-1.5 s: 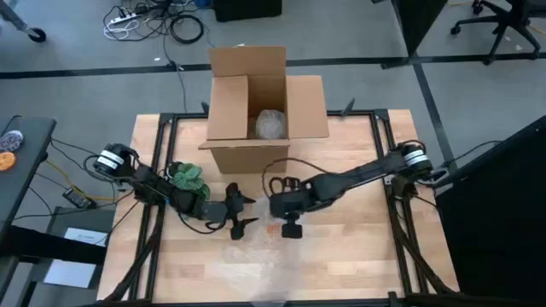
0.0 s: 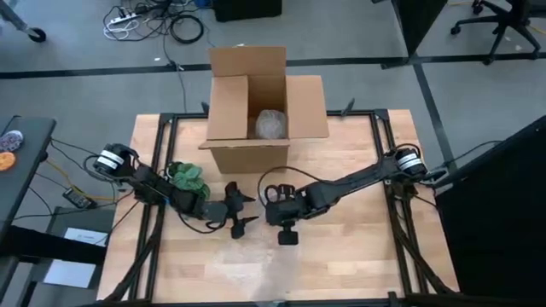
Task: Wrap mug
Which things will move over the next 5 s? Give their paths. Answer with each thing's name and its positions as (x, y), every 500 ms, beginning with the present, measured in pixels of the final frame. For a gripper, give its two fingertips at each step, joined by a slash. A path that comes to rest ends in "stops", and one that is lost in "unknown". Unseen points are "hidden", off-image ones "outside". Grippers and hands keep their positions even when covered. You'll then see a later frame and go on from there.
clear bubble wrap sheet: (258, 255) (261, 254) (263, 254) (265, 253) (268, 253) (267, 253) (266, 253) (267, 254) (270, 255) stops
left gripper: (255, 200)/(259, 217) (255, 200)/(259, 217) (255, 200)/(259, 217) (255, 199)/(259, 216) (255, 197)/(260, 215) (256, 193)/(260, 210) stops

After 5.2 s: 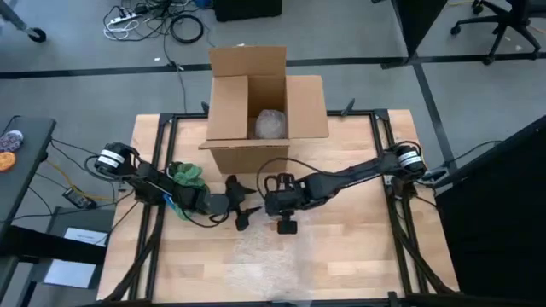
orange mug: (275, 223) (275, 222) (275, 221) (275, 220) hidden hidden hidden (297, 200) (290, 200) (285, 201) (281, 203)
clear bubble wrap sheet: (272, 255) (275, 254) (277, 254) (281, 253) (286, 247) (285, 236) (277, 228) stops
left gripper: (257, 191)/(262, 206) (257, 192)/(262, 208) (257, 193)/(262, 209) (257, 194)/(261, 210) (254, 196)/(258, 213) (252, 209)/(254, 226) (253, 231)/(254, 249) (252, 241)/(253, 257) (247, 238)/(249, 255) (255, 233)/(256, 252) (266, 229)/(266, 249)
right gripper: (273, 212)/(277, 216) (272, 211)/(277, 215) (272, 210)/(276, 214) (271, 210)/(275, 213) (272, 208)/(276, 211) (274, 200)/(278, 202) (283, 193)/(287, 193) (293, 196)/(298, 194) (291, 198)/(295, 196) (285, 202)/(289, 200) (278, 206)/(282, 205)

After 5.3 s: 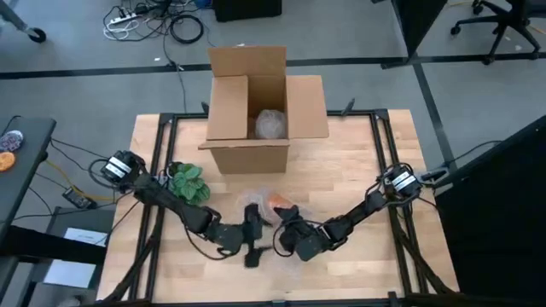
orange mug: (279, 204) (278, 208) (277, 212) (273, 217) (269, 220) (265, 223) (267, 223) (269, 223) (271, 223) (271, 220) (267, 216)
clear bubble wrap sheet: (274, 228) (277, 229) (279, 232) (277, 235) (271, 236) (265, 237) (266, 238) (266, 239) (266, 240) (266, 233) (264, 230)
left gripper: (273, 226)/(272, 247) (277, 215)/(280, 235) (277, 211)/(282, 229) (270, 215)/(275, 233) (261, 218)/(266, 237) (253, 221)/(258, 240) (255, 219)/(259, 238) (257, 217)/(260, 237) (259, 216)/(262, 235) (261, 210)/(265, 235) (251, 210)/(255, 231)
right gripper: (274, 209)/(277, 207) (278, 213)/(282, 212) (286, 222)/(290, 218) (291, 233)/(295, 222) (283, 236)/(286, 223) (275, 240)/(276, 224) (274, 240)/(274, 228) (272, 240)/(271, 231) (271, 240)/(269, 235) (266, 238)/(265, 235) (266, 236)/(265, 233)

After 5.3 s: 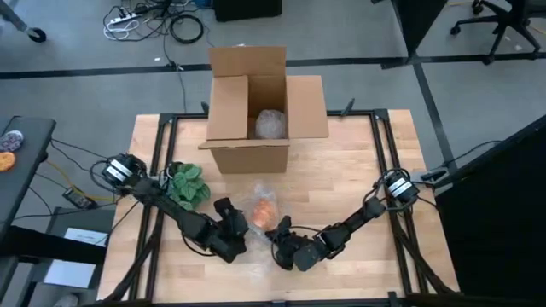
orange mug: (264, 214) (265, 211) (267, 207) (266, 203) (267, 203) (266, 203) (263, 203) (263, 203) (262, 202) (263, 201) (271, 204)
clear bubble wrap sheet: (262, 228) (264, 227) (265, 226) (266, 225) (268, 224) (267, 222) (262, 221) (259, 220) (259, 218) (261, 215) (267, 217)
left gripper: (243, 211)/(247, 228) (250, 215)/(254, 227) (254, 217)/(259, 227) (256, 215)/(261, 228) (259, 210)/(263, 226) (254, 204)/(259, 222) (247, 202)/(254, 220) (247, 203)/(253, 220) (247, 205)/(253, 222) (247, 207)/(255, 222) (243, 212)/(251, 225)
right gripper: (266, 235)/(265, 232) (264, 231)/(263, 227) (264, 225)/(265, 221) (271, 221)/(273, 218) (282, 230)/(282, 221) (294, 230)/(291, 214) (290, 219)/(286, 206) (282, 212)/(279, 206) (275, 211)/(274, 208) (270, 211)/(270, 209) (281, 215)/(281, 212)

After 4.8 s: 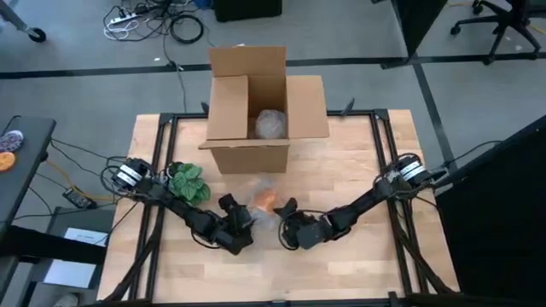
orange mug: (266, 201) (278, 209) (284, 214) (285, 214) (285, 214) (286, 216) (285, 219) hidden (290, 241) (287, 243) (285, 246)
clear bubble wrap sheet: (264, 215) (272, 220) (275, 224) (275, 224) (276, 224) (279, 226) (281, 233) (284, 242) (285, 249) (283, 252) (279, 254)
left gripper: (247, 206)/(257, 219) (235, 222)/(242, 234) (231, 228)/(235, 245) (248, 221)/(248, 235) (259, 219)/(260, 228) (273, 217)/(271, 222) (294, 216)/(291, 222) (301, 220)/(299, 226) (302, 217)/(300, 225) (289, 224)/(287, 230) (276, 231)/(274, 236)
right gripper: (274, 211)/(274, 209) (292, 221)/(293, 216) (300, 228)/(302, 223) (300, 228)/(302, 223) (300, 228)/(302, 223) (299, 229)/(301, 224) (297, 236)/(298, 231) (298, 246)/(299, 238) (303, 256)/(304, 243) (302, 255)/(303, 246) (299, 252)/(300, 247)

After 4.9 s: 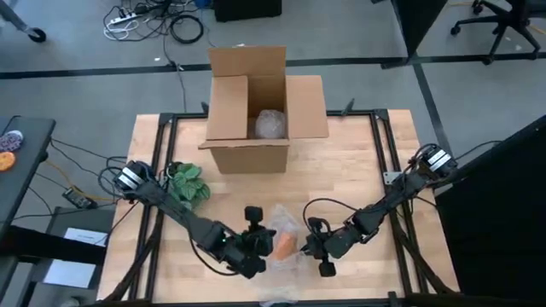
orange mug: (285, 246) (283, 246) (283, 247) (283, 246) (288, 243) (283, 237) (285, 242) (288, 238) (287, 235) (281, 236) (285, 239)
clear bubble wrap sheet: (280, 254) (277, 254) (276, 254) (275, 254) (275, 248) (274, 244) (276, 245) (280, 244) (276, 243) (269, 246) (274, 249)
left gripper: (276, 231)/(274, 236) (276, 232)/(274, 237) (277, 233)/(274, 238) (279, 230)/(276, 235) (264, 226)/(263, 232) (236, 241)/(233, 249) (255, 238)/(252, 242) (270, 239)/(269, 244) (275, 241)/(273, 246) (244, 246)/(243, 253) (256, 241)/(255, 246)
right gripper: (300, 251)/(301, 247) (295, 257)/(295, 245) (290, 259)/(289, 244) (284, 256)/(284, 244) (285, 254)/(285, 245) (288, 250)/(288, 244) (285, 253)/(285, 246) (282, 250)/(283, 244) (285, 247)/(286, 241) (292, 241)/(293, 237) (292, 248)/(294, 242)

